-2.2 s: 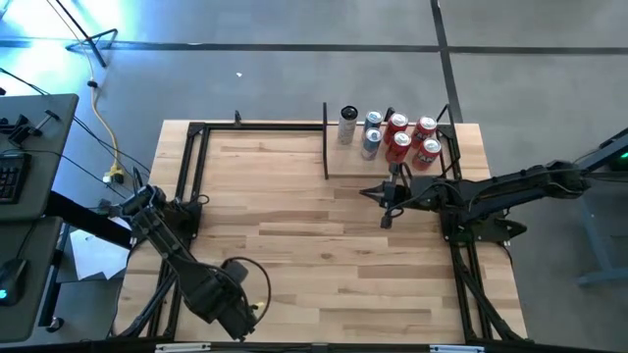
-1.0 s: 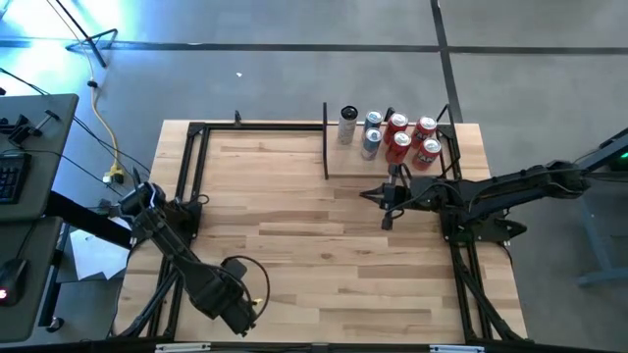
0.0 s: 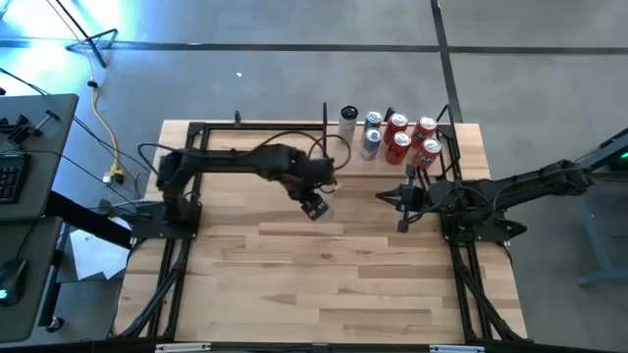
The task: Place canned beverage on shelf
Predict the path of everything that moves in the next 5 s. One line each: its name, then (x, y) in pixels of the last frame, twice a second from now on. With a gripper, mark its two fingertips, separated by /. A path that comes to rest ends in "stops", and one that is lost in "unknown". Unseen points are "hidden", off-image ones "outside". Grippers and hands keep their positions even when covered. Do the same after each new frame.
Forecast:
robot's left gripper: (303, 193)/(313, 205) (318, 184)/(326, 196) (317, 181)/(326, 196) (317, 182)/(326, 197) (314, 182)/(321, 200) (307, 179)/(316, 197) (303, 186)/(307, 200) (293, 199)/(295, 203) (287, 201)/(287, 201) stops
robot's right gripper: (376, 195)/(376, 195) (376, 195)/(376, 195) (376, 195)/(376, 195) (376, 195)/(376, 195) (376, 195)/(376, 195) (375, 196)/(375, 196) (363, 210)/(363, 210) (340, 204)/(341, 193) (318, 206)/(317, 187) (312, 202)/(312, 183) (314, 197)/(314, 178)

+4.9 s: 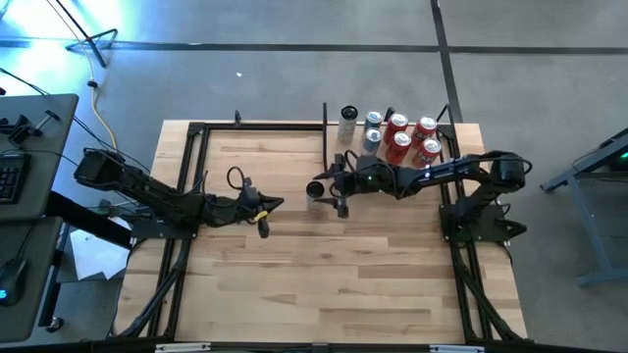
robot's left gripper: (284, 200)/(284, 201) (284, 200)/(284, 200) (284, 200)/(284, 201) (284, 202)/(284, 202) (286, 203)/(286, 203) (304, 196)/(304, 196) (301, 189)/(301, 189) (301, 200)/(301, 200) (308, 198)/(308, 198) (302, 197)/(302, 197) (301, 193)/(301, 193)
robot's right gripper: (314, 199)/(313, 180) (314, 199)/(314, 180) (311, 197)/(310, 179) (318, 199)/(317, 180) (327, 188)/(328, 182) (326, 192)/(326, 191) (332, 210)/(332, 209) (332, 190)/(332, 189) (325, 193)/(325, 193) (334, 199)/(334, 199) (324, 207)/(326, 194)

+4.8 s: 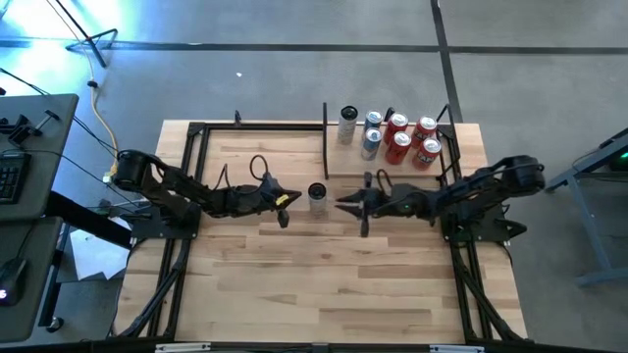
silver can with black lid: (318, 200) (318, 200) (318, 199) (331, 192) (337, 174) (343, 156) (347, 141) stops
robot's left gripper: (301, 194)/(301, 194) (301, 194)/(301, 194) (301, 194)/(301, 194) (301, 196)/(301, 196) (301, 196)/(301, 196) (302, 196)/(302, 196) (302, 196)/(302, 196) (301, 195)/(302, 196) (301, 197)/(301, 197) (290, 194)/(290, 194) (281, 182)/(281, 182)
robot's right gripper: (336, 203)/(336, 200) (314, 203)/(321, 183) (308, 199)/(315, 181) (322, 193)/(324, 176) (347, 151)/(347, 135) (340, 143)/(340, 129) (341, 139)/(342, 125) (342, 135)/(345, 117) (353, 149)/(354, 137) (364, 188)/(364, 187) (375, 198)/(375, 198)

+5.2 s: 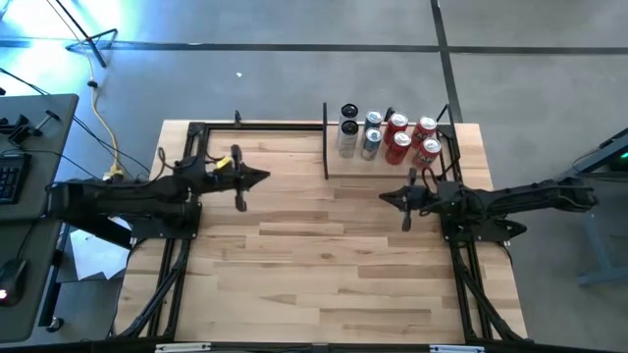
robot's left gripper: (272, 174)/(272, 174) (252, 169)/(252, 169) (246, 169)/(246, 169) (241, 168)/(241, 168) (238, 165)/(238, 165) (240, 166)/(240, 166) (245, 173)/(245, 173) stops
robot's right gripper: (379, 196)/(379, 196) (390, 191)/(390, 191) (396, 187)/(396, 187) (398, 175)/(398, 175) (400, 166)/(400, 166) (405, 159)/(405, 159) stops

